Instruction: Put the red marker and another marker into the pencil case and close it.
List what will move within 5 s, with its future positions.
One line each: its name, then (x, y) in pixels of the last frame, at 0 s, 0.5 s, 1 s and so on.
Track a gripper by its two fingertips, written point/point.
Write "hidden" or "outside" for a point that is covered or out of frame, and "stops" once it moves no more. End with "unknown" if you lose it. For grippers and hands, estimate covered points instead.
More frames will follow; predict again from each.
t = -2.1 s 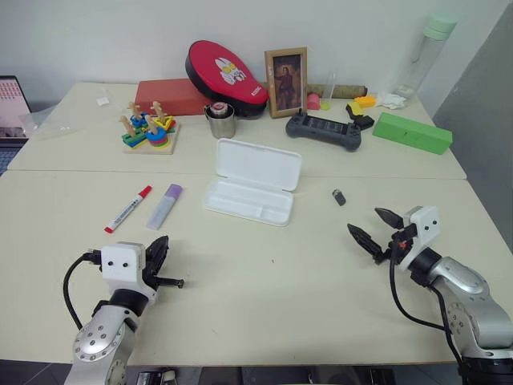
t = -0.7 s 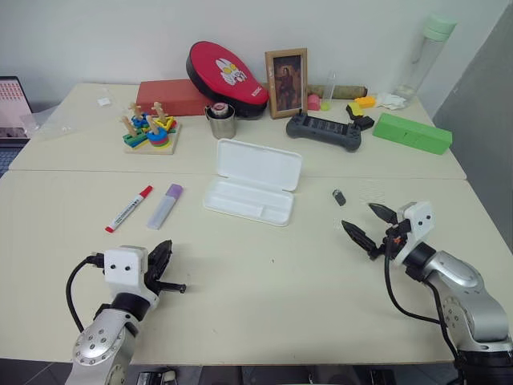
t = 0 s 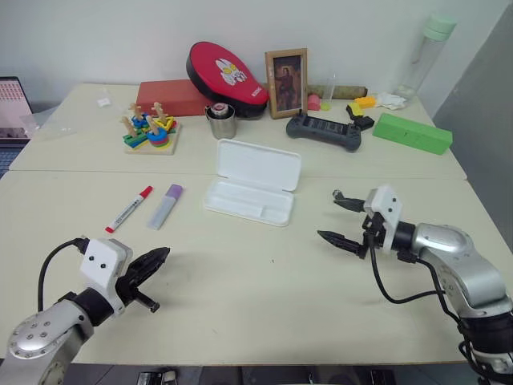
white plastic pencil case: (252, 183) (252, 183) (253, 185) (253, 188) (258, 199) (264, 216) (269, 228) (270, 234) (270, 239) stops
left gripper: (167, 248)/(170, 249) (169, 209)/(172, 211) (174, 205)/(177, 207) (177, 203)/(180, 205) (179, 203)/(182, 206) (180, 205)/(184, 208) (183, 206)/(187, 209) (186, 206)/(189, 209) (187, 205)/(190, 208) (173, 203)/(177, 205) (127, 208)/(131, 210)
right gripper: (333, 201)/(317, 232) (281, 210)/(278, 248) (277, 218)/(275, 245) (274, 223)/(272, 239) (281, 236)/(281, 244) (295, 251)/(295, 258) (300, 262)/(301, 274) (300, 267)/(301, 286) (301, 265)/(303, 293) (303, 238)/(306, 279) (297, 212)/(301, 256)

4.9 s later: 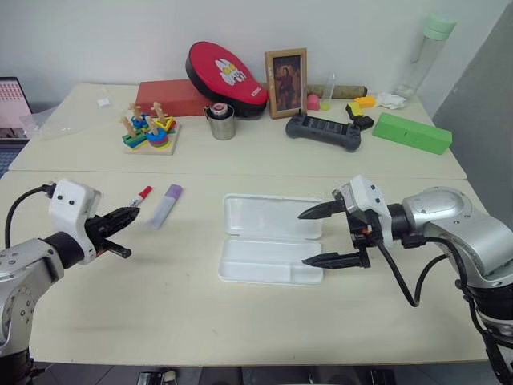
red-capped white marker: (129, 209) (129, 209) (129, 209) (129, 209) (129, 209) (129, 209) (130, 209) (144, 206) (207, 193) (242, 215) (256, 230)
left gripper: (136, 207)/(140, 209) (116, 207)/(130, 211) (104, 206)/(128, 213) (109, 201)/(133, 209) (118, 201)/(140, 208) (125, 201)/(145, 206) (132, 201)/(141, 205) (149, 199)/(156, 202) (214, 186)/(220, 194) (250, 206)/(254, 220) (264, 219)/(266, 240)
right gripper: (297, 217)/(302, 261) (296, 206)/(298, 250) (294, 198)/(294, 244) (294, 196)/(295, 242) (296, 196)/(298, 244) (297, 196)/(299, 245) (297, 194)/(299, 243) (301, 194)/(303, 244) (312, 199)/(314, 246) (315, 202)/(318, 248) (316, 203)/(318, 249)

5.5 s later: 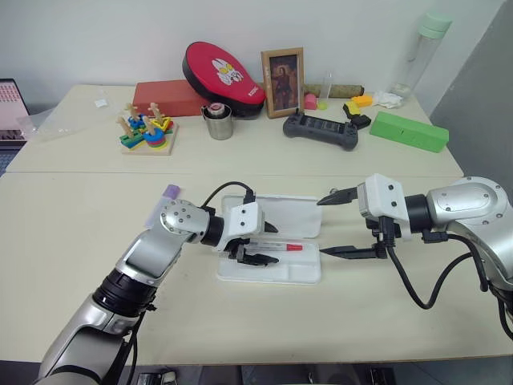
purple highlighter marker: (164, 207) (164, 207) (164, 207) (164, 207) (164, 207) (164, 208) (163, 194) (192, 176) (235, 196) (241, 230) (246, 263)
left gripper: (278, 232)/(279, 261) (242, 205)/(252, 235) (194, 177)/(217, 202) (147, 189)/(180, 201) (153, 192)/(181, 201) (162, 199)/(179, 203) (162, 187)/(178, 191) (194, 168)/(209, 177) (243, 186)/(253, 203) (251, 221)/(257, 238) (260, 255)/(261, 274)
right gripper: (317, 204)/(319, 250) (319, 192)/(318, 236) (321, 178)/(316, 220) (316, 179)/(315, 227) (314, 183)/(314, 231) (314, 185)/(314, 233) (314, 186)/(314, 233) (316, 189)/(316, 236) (318, 191)/(318, 238) (320, 192)/(320, 239) (321, 193)/(322, 240)

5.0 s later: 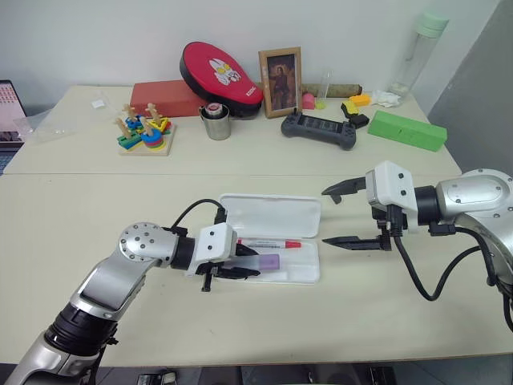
small dark gray eraser: (337, 197) (337, 197) (337, 197) (337, 197) (337, 197) (337, 197) (337, 197) (337, 197) (334, 195) (341, 198) (341, 213)
left gripper: (260, 255)/(261, 274) (258, 255)/(258, 276) (262, 250)/(260, 282) (257, 226)/(258, 269) (229, 180)/(239, 224) (229, 180)/(239, 224) (228, 182)/(239, 226) (222, 184)/(234, 227) (222, 184)/(234, 228) (222, 187)/(235, 230) (221, 193)/(233, 236)
right gripper: (321, 193)/(322, 240) (322, 194)/(322, 240) (321, 194)/(321, 240) (323, 191)/(322, 237) (333, 186)/(329, 229) (337, 184)/(326, 217) (337, 184)/(321, 209) (341, 187)/(322, 205) (338, 192)/(332, 197) (341, 195)/(338, 200) (341, 209)/(340, 215)

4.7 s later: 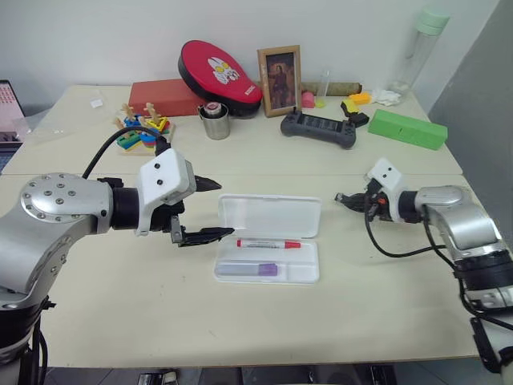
white plastic pencil case: (270, 239) (270, 239) (270, 239) (270, 239) (270, 239) (270, 239) (270, 239) (270, 239) (269, 241) (267, 249) (265, 259)
small dark gray eraser: (344, 200) (327, 224) (308, 252) (304, 265) (302, 269) (300, 274) stops
left gripper: (222, 188)/(235, 230) (220, 200)/(230, 244) (220, 206)/(227, 251) (222, 199)/(229, 243) (222, 188)/(231, 230) (223, 176)/(234, 217) (215, 171)/(228, 211) (213, 174)/(225, 216) (214, 176)/(227, 218) (213, 171)/(229, 213) (213, 177)/(228, 219)
right gripper: (342, 196)/(340, 201) (327, 221)/(326, 227) (307, 248)/(309, 256) (306, 244)/(305, 260) (308, 221)/(304, 248) (309, 197)/(303, 237) (306, 180)/(303, 197) (298, 175)/(297, 178) (290, 191)/(290, 193) (286, 215)/(286, 217) (278, 247)/(278, 249)

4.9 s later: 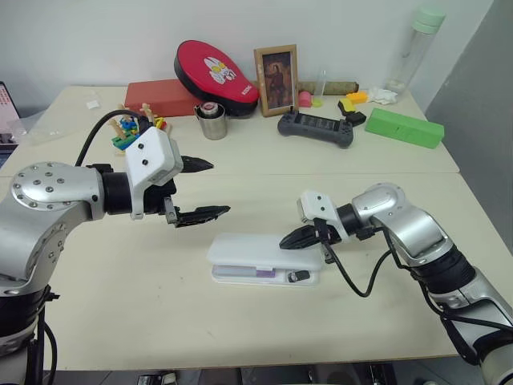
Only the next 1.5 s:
left gripper: (214, 166)/(231, 208) (211, 209)/(222, 253) (211, 210)/(225, 252) (205, 211)/(228, 242)
right gripper: (280, 245)/(280, 247) (271, 254)/(271, 257) (274, 247)/(274, 249) (293, 216)/(293, 218)

